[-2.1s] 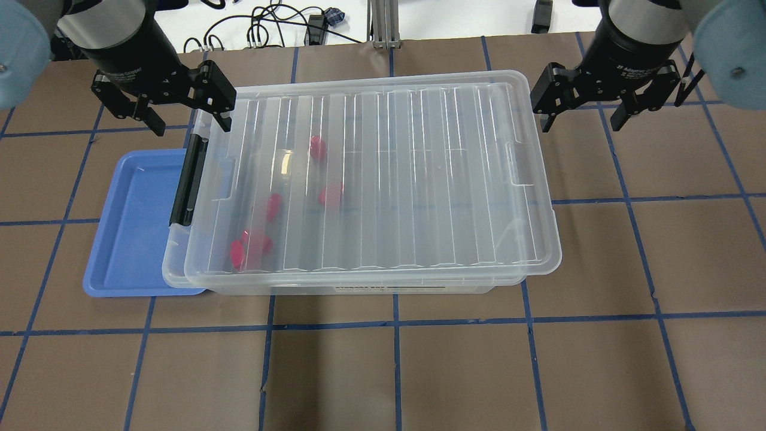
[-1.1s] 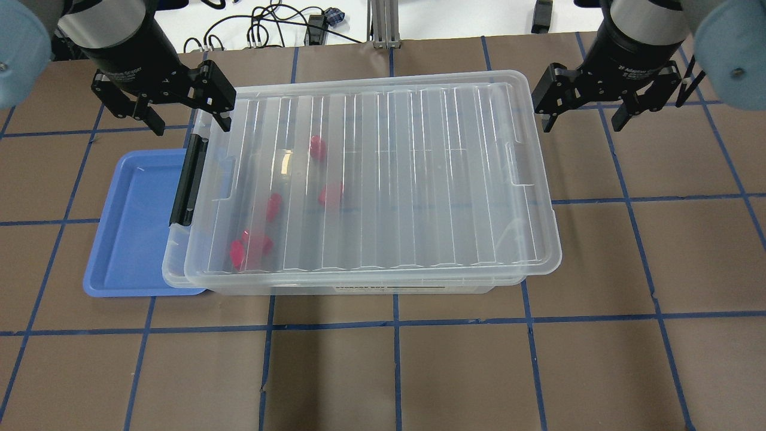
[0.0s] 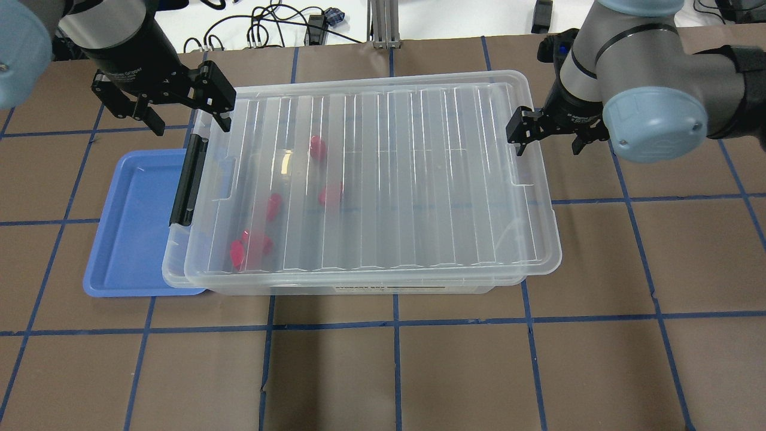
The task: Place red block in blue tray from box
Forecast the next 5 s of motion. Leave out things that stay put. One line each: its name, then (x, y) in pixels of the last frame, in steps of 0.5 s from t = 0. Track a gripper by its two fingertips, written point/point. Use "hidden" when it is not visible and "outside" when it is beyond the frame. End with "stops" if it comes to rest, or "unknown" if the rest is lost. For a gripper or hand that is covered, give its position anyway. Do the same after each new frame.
clear plastic box lid: (370, 174) (371, 174) (378, 175) (404, 173) (430, 171) (440, 171) (455, 170) (474, 171) (483, 172) stops
robot's left gripper: (166, 130)/(226, 126) (165, 130)/(226, 126) (167, 132)/(227, 128) (165, 133)/(226, 129) (173, 146)/(232, 141) (198, 154)/(252, 147) (210, 164)/(261, 158) (214, 167)/(262, 165) (221, 171)/(267, 171) (231, 182)/(274, 183) (240, 190)/(281, 192)
robot's right gripper: (521, 149)/(573, 149) (522, 158)/(573, 157) (533, 164)/(585, 161) (566, 161)/(619, 160) (585, 157)/(638, 157) (600, 154)/(655, 156) (617, 154)/(673, 156) (632, 154)/(689, 157) (642, 156)/(700, 157) (645, 151)/(705, 151) (610, 107)/(672, 106)

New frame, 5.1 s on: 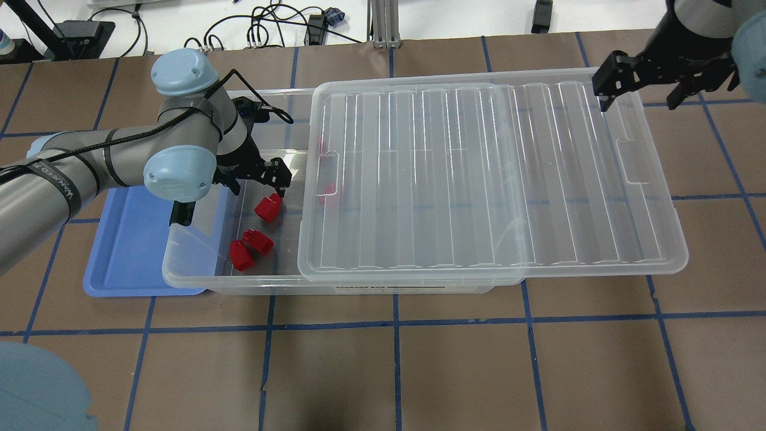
red block: (269, 207) (269, 207) (269, 207) (269, 204) (258, 177) (222, 142) (160, 136) (124, 168) (135, 195) (147, 214) (152, 220)
robot's left gripper: (242, 194)/(282, 196) (248, 204)/(284, 205) (252, 208)/(284, 210) (259, 209)/(278, 209) (254, 184)/(270, 184) (220, 139)/(238, 138) (149, 135)/(167, 134) (111, 172)/(127, 172) (133, 205)/(148, 205) (114, 183)/(153, 182) (119, 136)/(166, 134)
robot's right gripper: (590, 102)/(654, 101) (550, 102)/(615, 102) (549, 105)/(613, 105) (549, 106)/(613, 106) (549, 106)/(613, 106) (549, 108)/(614, 107) (558, 108)/(622, 107) (647, 107)/(713, 105) (719, 137)/outside (694, 178)/(750, 173) (680, 187)/(735, 183)

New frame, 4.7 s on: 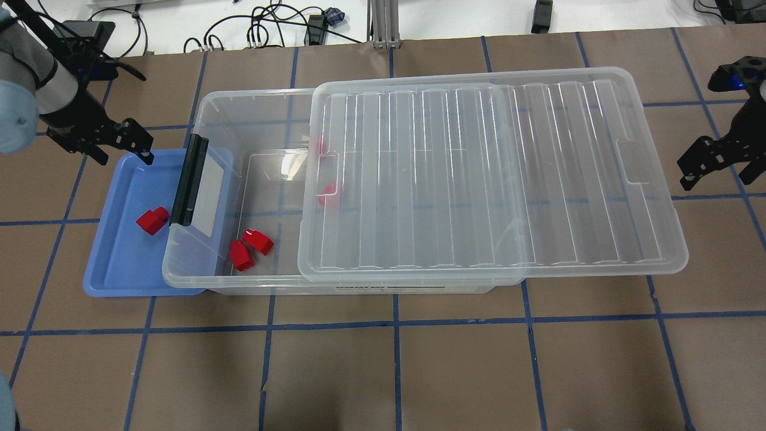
clear plastic box lid: (485, 172) (485, 172) (475, 172) (438, 173) (396, 174) (371, 175) (364, 175) stops
robot's left gripper: (109, 161)/(151, 161) (144, 122)/(196, 120) (189, 123)/(248, 124) (168, 122)/(230, 122) (148, 155)/(213, 153) (155, 134)/(218, 132) (159, 132)/(221, 130) (160, 128)/(222, 126) stops
robot's right gripper: (687, 185)/(742, 180) (675, 188)/(729, 184) (658, 186)/(713, 183) (617, 179)/(671, 175) (574, 176)/(626, 169) (548, 176)/(600, 170) (549, 164)/(602, 157) (554, 127)/(614, 119) (520, 93)/(583, 88) stops

